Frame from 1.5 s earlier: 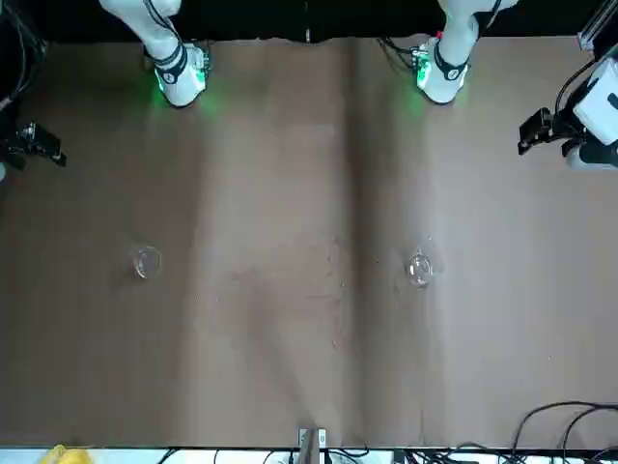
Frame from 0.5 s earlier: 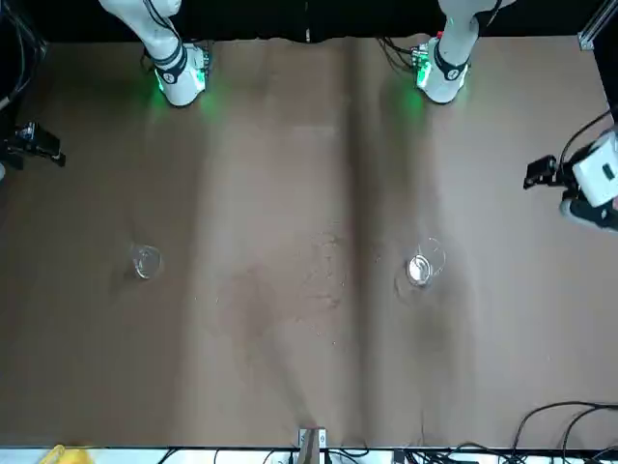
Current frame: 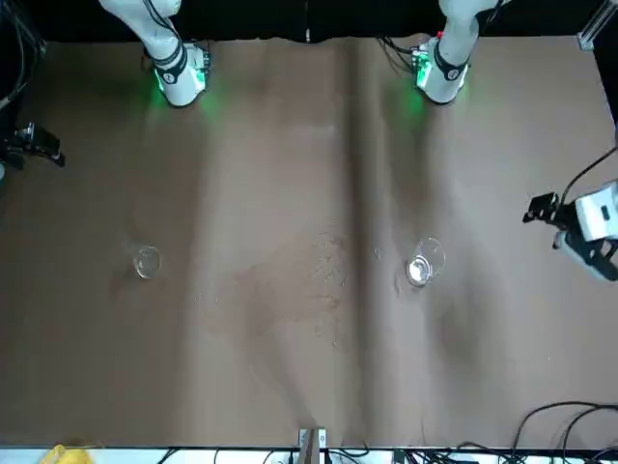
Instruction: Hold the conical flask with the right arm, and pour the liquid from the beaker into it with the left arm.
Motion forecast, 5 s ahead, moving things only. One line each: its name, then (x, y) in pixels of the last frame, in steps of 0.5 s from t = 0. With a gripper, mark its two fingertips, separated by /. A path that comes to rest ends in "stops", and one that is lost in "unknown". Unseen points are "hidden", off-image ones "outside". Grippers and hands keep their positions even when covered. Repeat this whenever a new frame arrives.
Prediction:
left gripper: (65, 160)/(24, 166) (65, 160)/(24, 166) (65, 160)/(24, 166) (65, 160)/(24, 166) (67, 160)/(26, 166) (70, 160)/(28, 167) (75, 161)/(35, 168) (77, 162)/(37, 169) (80, 162)/(41, 170) (90, 172)/(53, 185) (99, 182)/(65, 199)
right gripper: (523, 220)/(553, 246) (504, 240)/(527, 271) (485, 259)/(500, 296) (467, 272)/(475, 312) (453, 259)/(458, 298) (439, 249)/(440, 287) (425, 252)/(426, 289) (420, 252)/(422, 290) (419, 249)/(422, 285) (418, 253)/(421, 289) (417, 256)/(421, 292)

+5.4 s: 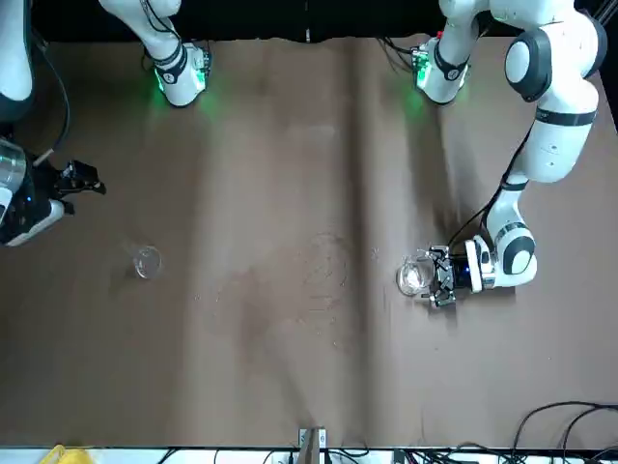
left gripper: (106, 189)/(74, 211) (101, 198)/(78, 232) (94, 198)/(83, 241) (96, 204)/(91, 248) (102, 211)/(98, 253) (109, 218)/(104, 258) (114, 223)/(110, 261) (117, 223)/(113, 261) (120, 224)/(115, 262) (123, 226)/(119, 262) (129, 229)/(125, 260)
right gripper: (416, 259)/(421, 296) (420, 263)/(425, 300) (425, 270)/(431, 307) (427, 267)/(432, 304) (422, 261)/(425, 297) (419, 259)/(421, 295) (419, 260)/(421, 296) (418, 261)/(420, 298) (413, 260)/(415, 297) stops

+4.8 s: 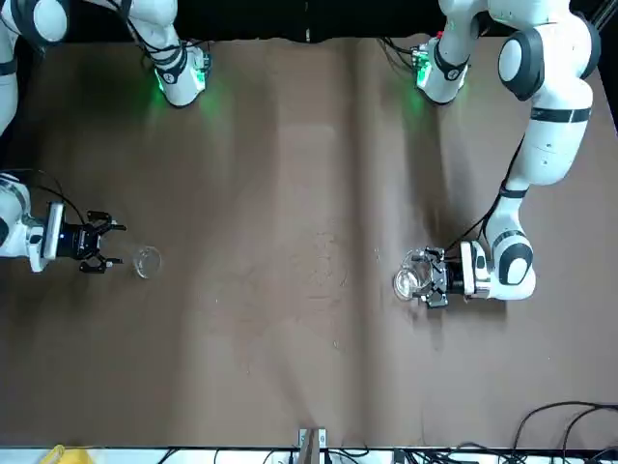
clear glass beaker: (412, 276) (410, 276) (408, 276) (405, 276) (403, 276) (403, 280) (400, 283) (378, 281) (353, 280) (334, 278) (323, 273)
clear conical flask: (145, 260) (145, 260) (145, 259) (147, 256) (153, 260) (168, 265) (186, 273) (228, 293) (257, 288) (278, 274) (289, 267)
left gripper: (127, 228)/(123, 261) (132, 231)/(129, 258) (136, 235)/(135, 256) (137, 239)/(136, 255) (143, 242)/(142, 259) (158, 246)/(157, 264) (177, 253)/(176, 272) (223, 275)/(220, 293) (256, 270)/(251, 288) (281, 255)/(276, 275) (292, 249)/(288, 268)
right gripper: (411, 259)/(412, 295) (408, 259)/(409, 295) (404, 259)/(405, 296) (400, 259)/(401, 295) (397, 259)/(398, 296) (397, 262)/(398, 300) (394, 264)/(395, 304) (373, 261)/(372, 306) (348, 258)/(349, 305) (329, 256)/(333, 302) (319, 251)/(324, 297)

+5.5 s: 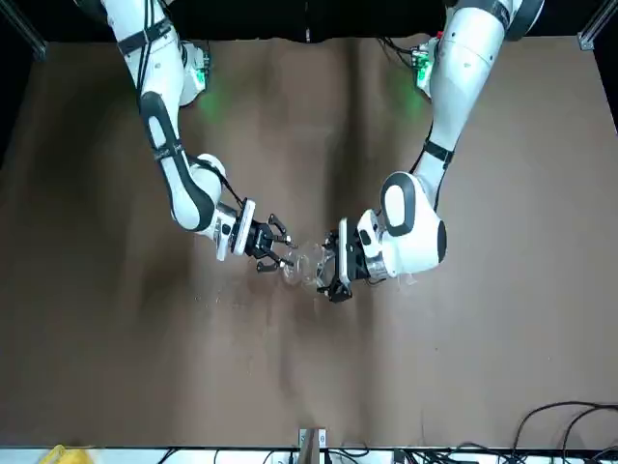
clear conical flask: (295, 265) (299, 261) (299, 261) (300, 259) (301, 258) (302, 258) stops
left gripper: (296, 246)/(293, 265) (299, 242)/(294, 260) (300, 243)/(295, 260) (302, 242)/(297, 259) (302, 241)/(298, 258) stops
right gripper: (313, 246)/(317, 290) (311, 242)/(314, 287) (313, 242)/(316, 286) (313, 237)/(314, 284) (314, 237)/(313, 282) (317, 238)/(314, 281) (320, 239)/(315, 281) stops

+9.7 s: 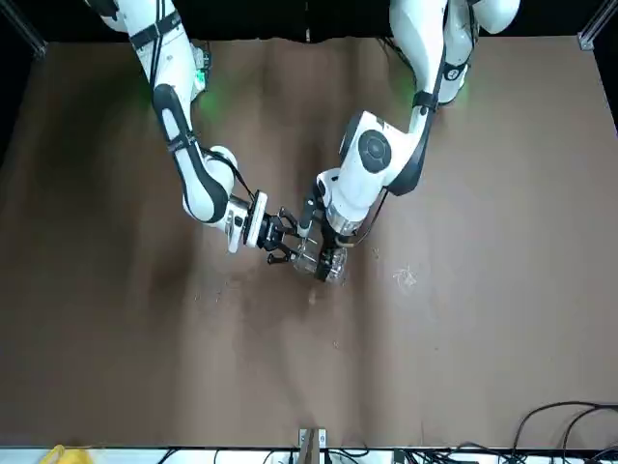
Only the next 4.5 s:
clear glass beaker: (321, 257) (323, 253) (359, 261) (397, 270) (420, 281) (424, 283) (427, 280) stops
clear conical flask: (305, 256) (302, 259) (282, 278) (259, 297) (225, 298) (183, 288) (158, 276) (147, 265) (136, 254) (137, 247)
left gripper: (305, 239)/(300, 255) (304, 240)/(299, 257) (284, 260)/(278, 277) (261, 280)/(254, 298) (226, 279)/(219, 297) (180, 266)/(174, 284) (154, 255)/(148, 272) (140, 244)/(135, 262) (127, 234)/(121, 251) (128, 227)/(124, 245)
right gripper: (326, 235)/(319, 278) (323, 231)/(319, 274) (356, 243)/(353, 286) (392, 256)/(390, 298) (411, 264)/(412, 304) (416, 264)/(420, 303) (421, 263)/(425, 300) (438, 269)/(443, 307) (454, 276)/(462, 313) (465, 274)/(472, 317)

